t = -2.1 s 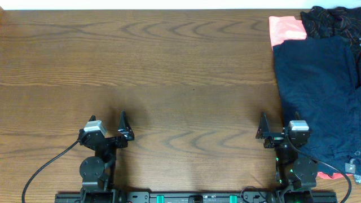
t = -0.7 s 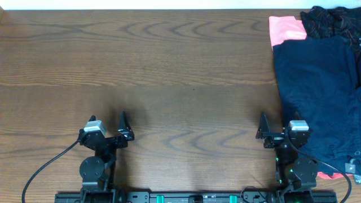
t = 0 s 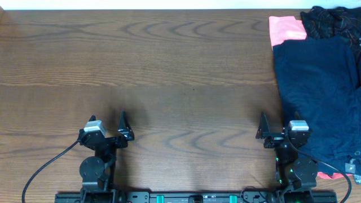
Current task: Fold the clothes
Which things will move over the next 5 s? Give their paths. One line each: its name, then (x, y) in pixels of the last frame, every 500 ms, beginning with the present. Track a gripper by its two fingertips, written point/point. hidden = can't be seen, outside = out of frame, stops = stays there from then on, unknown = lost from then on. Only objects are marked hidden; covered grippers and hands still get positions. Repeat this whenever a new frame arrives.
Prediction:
navy blue shorts: (322, 103) (322, 103) (322, 103) (322, 103) (322, 103) (322, 103) (322, 103) (313, 103) (290, 103) (285, 100) (284, 100)
robot's left gripper: (95, 116)/(123, 112) (96, 116)/(123, 112) (103, 118)/(129, 114) (101, 108)/(129, 101) (104, 110)/(131, 103) (104, 110)/(131, 103) (104, 110)/(131, 103) (104, 110)/(131, 103) (104, 110)/(131, 103) (108, 109)/(134, 102) (118, 113)/(141, 105)
robot's right gripper: (263, 112)/(294, 112) (260, 112)/(291, 110) (266, 109)/(298, 110) (264, 90)/(295, 89) (273, 85)/(293, 84) (282, 83)/(291, 83) (282, 79)/(289, 80) (278, 73)/(278, 73) (204, 66)/(205, 66) (185, 87)/(209, 80) (216, 120)/(240, 113)

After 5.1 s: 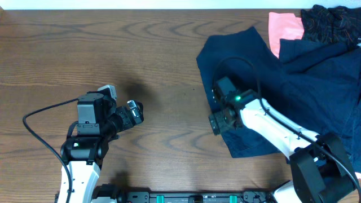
navy blue shorts: (284, 100) (283, 100) (253, 101) (226, 102) (221, 103) (209, 100) (156, 90) (136, 87) (136, 87) (138, 87) (143, 87)
robot's left gripper: (118, 113)/(142, 105) (119, 115)/(142, 107) (119, 120)/(143, 112) (130, 136)/(151, 126) (145, 140)/(164, 129) (148, 131)/(149, 131) (76, 81)/(91, 72) (93, 128)/(118, 111) (103, 157)/(122, 134) (112, 177)/(127, 153) (123, 175)/(136, 150)
robot's right gripper: (216, 127)/(240, 120) (226, 131)/(226, 131) (156, 114)/(170, 106) (205, 102)/(232, 98) (242, 94)/(271, 98) (248, 99)/(274, 103) (248, 103)/(276, 107) (234, 106)/(261, 112) (207, 120)/(230, 128) (216, 112)/(217, 113) (232, 108)/(232, 108)

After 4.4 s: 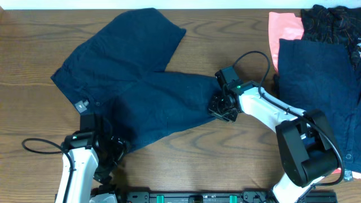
navy blue shorts: (136, 87) (142, 87) (146, 87) (152, 90) (168, 96) (177, 88) (170, 75) (159, 71) (161, 75) (176, 80) (185, 83)
robot's left gripper: (111, 176)/(127, 151) (119, 172)/(132, 148) (131, 162)/(138, 142) (135, 157)/(135, 157) (153, 158)/(153, 158) (148, 128)/(148, 128) (121, 108)/(121, 108) (103, 101)/(108, 81) (108, 113)/(117, 90) (108, 124)/(123, 104) (107, 102)/(126, 89)
robot's right gripper: (211, 113)/(215, 115) (232, 108)/(232, 108) (232, 109)/(232, 109) (239, 113)/(239, 113) (270, 106)/(270, 106) (273, 82)/(273, 82) (227, 35)/(227, 35) (182, 42)/(205, 38) (195, 66)/(213, 61) (219, 89)/(230, 86) (240, 95)/(250, 94)

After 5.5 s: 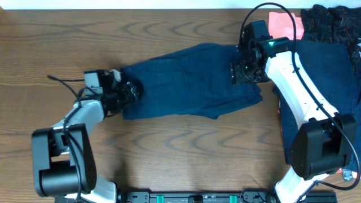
navy blue shorts: (191, 83) (177, 93) (163, 103) (165, 112) (181, 114) (188, 117) (187, 117) (188, 119) (205, 120) (209, 120) (201, 107)
robot's left gripper: (131, 99)/(142, 93) (134, 106)/(135, 105) (124, 93)/(124, 93) (132, 96)/(132, 96) (165, 105)/(165, 105) (197, 103)/(205, 104) (160, 71)/(174, 69) (152, 102)/(163, 99) (153, 126)/(168, 121) (160, 106)/(181, 102) (193, 110)/(194, 110)
robot's right gripper: (231, 80)/(250, 78) (209, 85)/(209, 85) (157, 119)/(157, 119) (172, 108)/(174, 107) (214, 113)/(214, 113) (217, 112)/(218, 112) (218, 79)/(223, 78) (201, 134)/(205, 132) (218, 103)/(231, 101) (218, 95)/(235, 92) (223, 92)/(241, 88)

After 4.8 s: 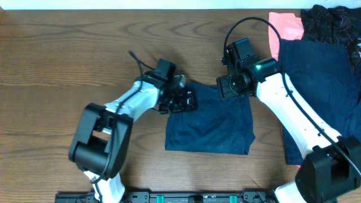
navy blue shorts: (209, 120) (189, 88) (79, 68) (74, 75) (72, 80) stops
robot's left gripper: (179, 110)/(197, 108) (162, 79)/(163, 79) (55, 77)/(56, 76) (48, 101)/(57, 78) (71, 95)/(87, 76) (126, 116)/(152, 113) (116, 120)/(145, 118) (87, 137)/(122, 141) (79, 150)/(116, 155) stops
robot's right gripper: (220, 90)/(238, 87) (232, 92)/(251, 90) (240, 94)/(259, 92) (237, 93)/(261, 91) (230, 79)/(259, 76) (251, 98)/(278, 105) (257, 103)/(284, 109) (278, 117)/(314, 117) (274, 143)/(309, 145) (274, 137)/(309, 136) (265, 110)/(299, 106)

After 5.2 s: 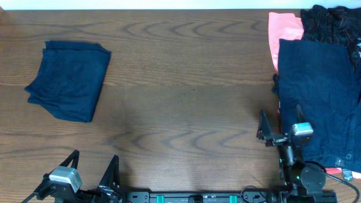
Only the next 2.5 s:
robot's left gripper: (80, 149)/(117, 155) (80, 149)/(117, 155) (80, 149)/(117, 155) (80, 150)/(116, 153) (95, 121)/(126, 121) (99, 114)/(129, 112)
robot's right gripper: (261, 110)/(295, 106) (256, 115)/(288, 110) stops

